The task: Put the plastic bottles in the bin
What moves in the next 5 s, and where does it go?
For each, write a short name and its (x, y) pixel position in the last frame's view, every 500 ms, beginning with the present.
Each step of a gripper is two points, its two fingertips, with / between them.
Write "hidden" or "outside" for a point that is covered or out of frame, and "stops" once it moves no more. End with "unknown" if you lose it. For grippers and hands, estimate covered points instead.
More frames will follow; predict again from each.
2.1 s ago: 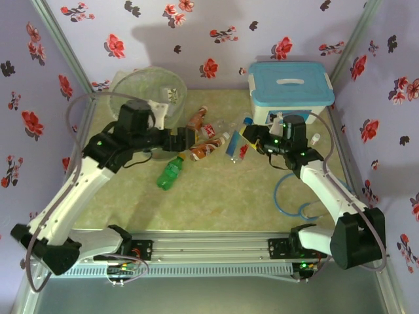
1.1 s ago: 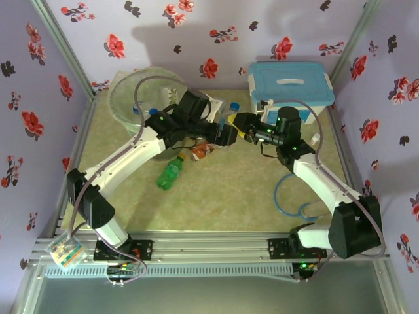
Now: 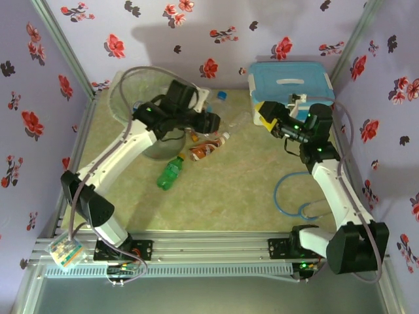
clear bottle with blue cap and blue label: (213, 115) (179, 111) (145, 106) (140, 107) (135, 107) (131, 108) (131, 108) hidden (130, 107) stops
robot's left gripper: (206, 119)/(217, 122) (138, 91)/(150, 91) (129, 103)/(150, 101) (137, 101)/(152, 102) (130, 102)/(142, 104) (124, 98)/(145, 101) (131, 86)/(157, 91) (148, 125)/(175, 137) (156, 174)/(181, 179) (157, 174)/(180, 175) (163, 176)/(178, 177)
robot's right gripper: (256, 107)/(260, 117) (256, 121)/(264, 130) (256, 125)/(265, 134) (256, 126)/(266, 135) (257, 126)/(266, 135) (257, 127)/(266, 136) (258, 126)/(268, 135) (255, 129)/(267, 139) (253, 128)/(265, 139) (257, 129)/(268, 140) (257, 129)/(268, 140)

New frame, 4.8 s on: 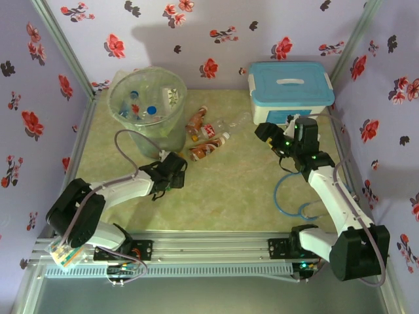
green bottle with yellow cap: (173, 173) (180, 172) (160, 130) (143, 96) stops
robot's left gripper: (161, 175)/(178, 176) (170, 174)/(184, 177) (147, 110)/(163, 113) (133, 100)/(145, 106) (126, 90)/(146, 101) (133, 91)/(145, 96) (137, 95)/(148, 99) (131, 80)/(152, 89) (163, 85)/(188, 106) (197, 130)/(214, 152) (197, 143)/(212, 158)
robot's right gripper: (257, 129)/(268, 140) (257, 129)/(268, 140) (257, 130)/(268, 141) (259, 130)/(270, 141) (259, 130)/(270, 141) (259, 131)/(270, 141) (261, 130)/(272, 140) (258, 132)/(270, 143) (258, 131)/(272, 142) (268, 133)/(282, 146) (269, 134)/(283, 147)

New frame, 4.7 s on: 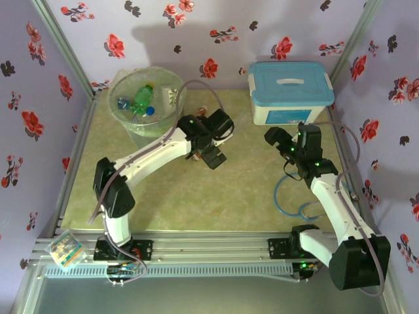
brown-labelled bottle: (207, 148) (207, 148) (209, 148) (211, 136) (206, 116) (174, 103) (149, 95) (157, 109) stops
robot's left gripper: (200, 139)/(215, 159) (198, 146)/(211, 159) (200, 148)/(210, 159) (200, 149)/(208, 158) (198, 116)/(208, 125) (142, 99)/(156, 101) (140, 104)/(156, 106) (142, 102)/(155, 103) (151, 104)/(160, 105) (146, 99)/(162, 100) (147, 109)/(168, 114)
robot's right gripper: (269, 133)/(283, 146) (270, 134)/(284, 147) (270, 134)/(284, 147) (270, 135)/(284, 148) (270, 137)/(283, 149) (269, 136)/(283, 149) (269, 136)/(283, 149) (269, 136)/(283, 149) (269, 136)/(283, 149) (261, 137)/(274, 147) (241, 127)/(253, 136)

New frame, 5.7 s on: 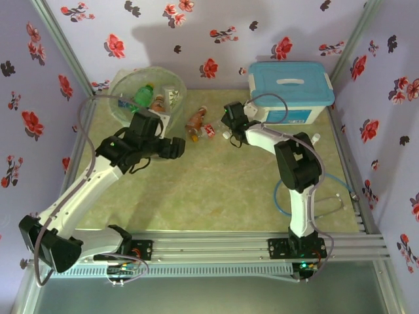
clear bottle with white cap: (238, 124) (236, 126) (239, 131) (237, 129) (223, 130) (219, 129) (216, 122) (162, 86) (138, 71) (140, 76) (145, 83)
robot's left gripper: (161, 139)/(181, 144) (158, 138)/(178, 142) (158, 138)/(178, 142) (168, 131)/(189, 132) (192, 125)/(211, 122) (211, 123)/(225, 120) (213, 115)/(223, 113) (154, 71)/(163, 68) (127, 63)/(137, 61) (141, 61)/(156, 66) (141, 67)/(155, 77)
robot's right gripper: (230, 117)/(244, 126) (233, 124)/(243, 130) (240, 131)/(247, 135) (234, 128)/(242, 130) (219, 136)/(226, 133) (216, 133)/(222, 130) (213, 132)/(227, 125) (251, 123)/(268, 124) (252, 131)/(269, 134) (251, 133)/(268, 136) (249, 135)/(266, 138)

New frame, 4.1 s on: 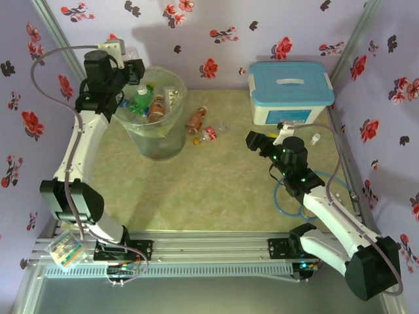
clear bottle with white cap: (136, 69) (141, 77) (146, 85) (146, 84) (146, 84) (144, 90) (144, 90) hidden (144, 90) stops
robot's left gripper: (128, 62)/(139, 61) (145, 64)/(160, 71) (142, 67)/(155, 77) (147, 70)/(160, 79) (145, 49)/(160, 53) (155, 73)/(162, 75) (147, 72)/(159, 75) (157, 68)/(177, 77) (202, 95)/(220, 112) (213, 120)/(228, 136) (204, 127)/(219, 140)
robot's right gripper: (252, 131)/(269, 134) (251, 133)/(268, 136) (249, 135)/(266, 138) (249, 136)/(266, 139) (248, 137)/(265, 140) (250, 138)/(267, 141) (249, 138)/(266, 141) (254, 135)/(273, 141) (272, 131)/(289, 142) (280, 139)/(295, 152) (279, 142)/(293, 155)

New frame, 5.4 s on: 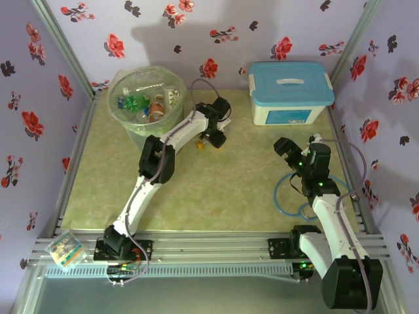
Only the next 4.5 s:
clear bottle with red label and yellow cap: (212, 133) (217, 128) (210, 97) (160, 78) (151, 86) (152, 90) stops
robot's left gripper: (206, 134)/(217, 143) (213, 131)/(222, 139) (205, 95)/(217, 103) (142, 77)/(158, 78) (141, 85)/(162, 87) (140, 83)/(157, 86) (144, 87)/(157, 89) (155, 72)/(176, 80) (194, 83)/(211, 96) (211, 105)/(224, 119)

